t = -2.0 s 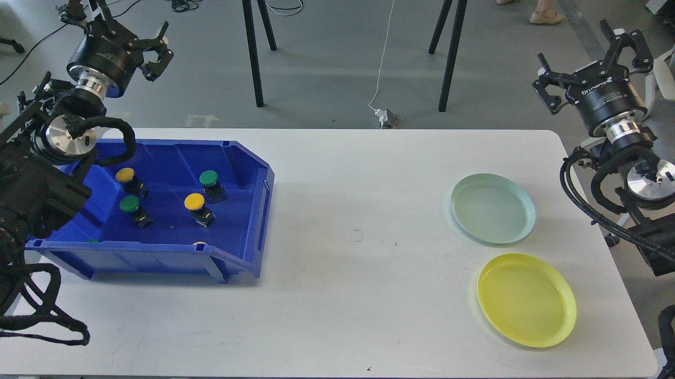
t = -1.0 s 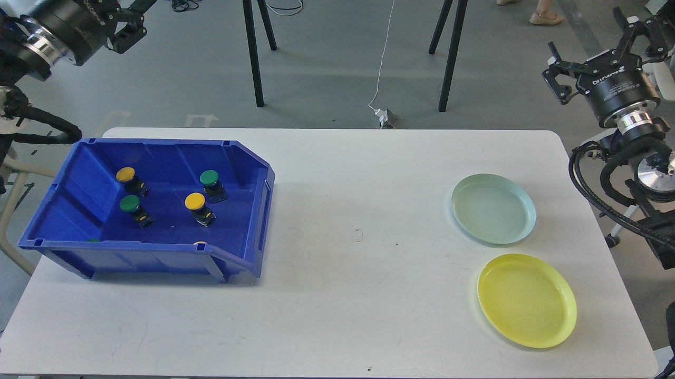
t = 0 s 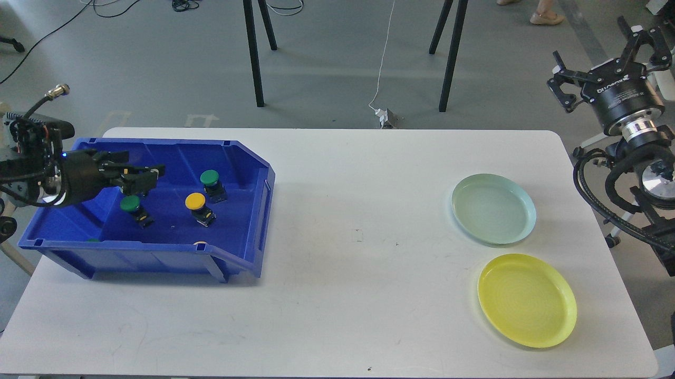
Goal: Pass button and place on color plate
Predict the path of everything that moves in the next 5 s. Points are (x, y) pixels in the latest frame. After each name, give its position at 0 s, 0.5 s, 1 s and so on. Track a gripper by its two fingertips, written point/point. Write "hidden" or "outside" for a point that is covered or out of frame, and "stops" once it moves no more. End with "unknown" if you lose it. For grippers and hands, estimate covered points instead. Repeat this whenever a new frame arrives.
green push button: (135, 211) (135, 211) (135, 211) (135, 210) (137, 210) (137, 207) (137, 198) (146, 158) (193, 68) (331, 19) (372, 39)
robot's left gripper: (158, 168)/(124, 158) (145, 202)/(110, 192) (145, 205)/(115, 198) (138, 212)/(112, 205) (140, 204)/(117, 198) (138, 205)/(123, 201) (139, 202)/(127, 199) (118, 166)/(106, 162) (181, 56)/(171, 55) outside/(310, 3) (359, 31)/(351, 35)
robot's right gripper: (618, 19)/(559, 50) (616, 20)/(557, 51) (612, 22)/(554, 53) (609, 24)/(552, 56) (609, 24)/(551, 56) (609, 24)/(551, 56) (609, 23)/(552, 54) outside/(563, 32) outside/(573, 11) (537, 15)/(495, 64) (453, 19)/(421, 66)

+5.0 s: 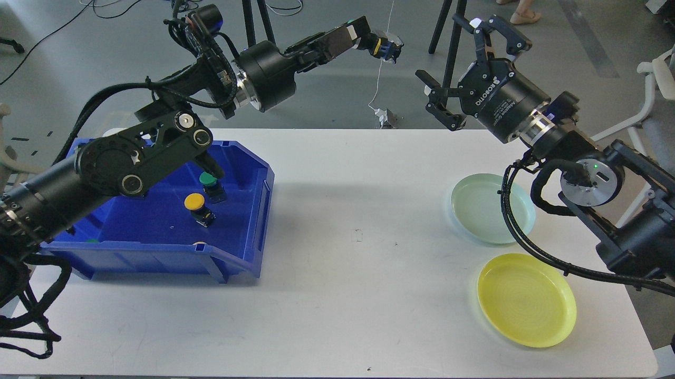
green push button: (376, 42) (374, 46) (383, 44) (400, 39) (496, 92) (519, 166) (519, 202) (512, 209) stops
robot's left gripper: (360, 32)/(352, 35) (359, 35)/(350, 39) (361, 35)/(351, 40) (367, 29)/(341, 42) outside outside outside outside outside (239, 5)/(225, 34) (229, 158)/(198, 143)
robot's right gripper: (447, 17)/(416, 65) (391, 31)/(375, 63) (384, 42)/(380, 51) (391, 36)/(386, 46) (505, 80)/(501, 89) (534, 175)/(531, 182) (531, 191)/(523, 207) (530, 188)/(517, 212) (616, 80)/(574, 119) outside/(605, 12) outside/(591, 10)

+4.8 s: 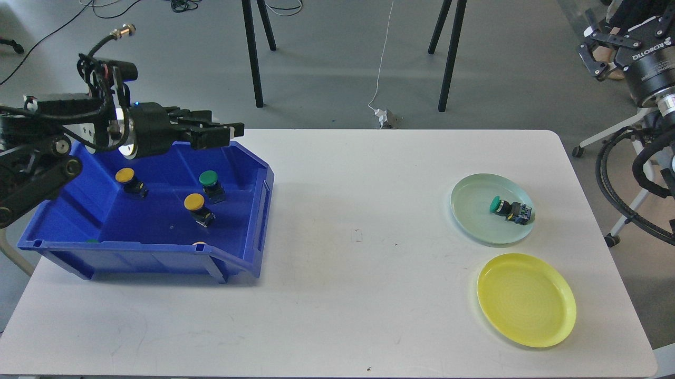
yellow push button: (199, 210) (199, 210) (199, 210) (199, 210) (203, 207) (173, 165) (235, 91) (341, 81) (372, 93) stops
robot's left gripper: (240, 121)/(210, 114) (217, 187)/(188, 171) (211, 206)/(186, 190) (205, 205)/(189, 196) (206, 205)/(196, 199) (173, 166)/(161, 161) (203, 53)/(195, 53) (339, 66)/(333, 63) (363, 83)/(356, 80) stops
robot's right gripper: outside/(593, 7) outside/(592, 16) outside/(581, 20) outside/(577, 27) outside/(577, 28) outside/(583, 28) (593, 11)/(541, 57) (484, 51)/(455, 100) (417, 67)/(392, 112) (397, 71)/(376, 109) (395, 76)/(373, 115)

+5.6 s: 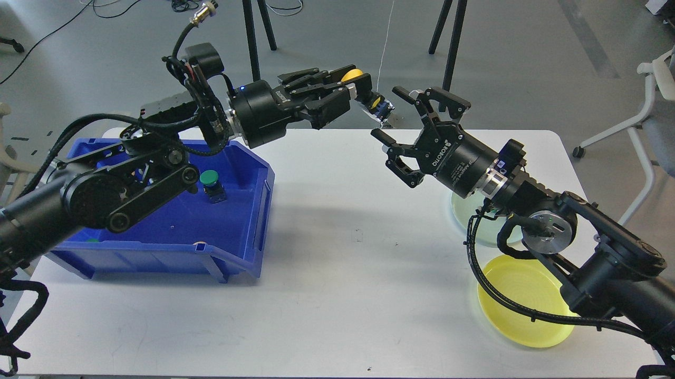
yellow push button: (367, 95) (367, 96) (368, 96) (375, 99) (419, 117) (494, 189) (539, 265) (541, 290) (530, 302) stops
robot's left gripper: (362, 80)/(355, 77) (362, 81)/(356, 78) (362, 81)/(356, 78) (366, 86)/(346, 76) (355, 48)/(330, 50) outside outside outside outside outside outside
robot's right gripper: (395, 89)/(375, 128) (394, 86)/(373, 123) (376, 96)/(366, 114) (376, 96)/(369, 108) (411, 98)/(404, 109) (526, 186)/(522, 196) (548, 259)/(547, 269) (549, 283)/(548, 297) (549, 284)/(546, 311) (636, 153)/(604, 195) outside/(616, 28)

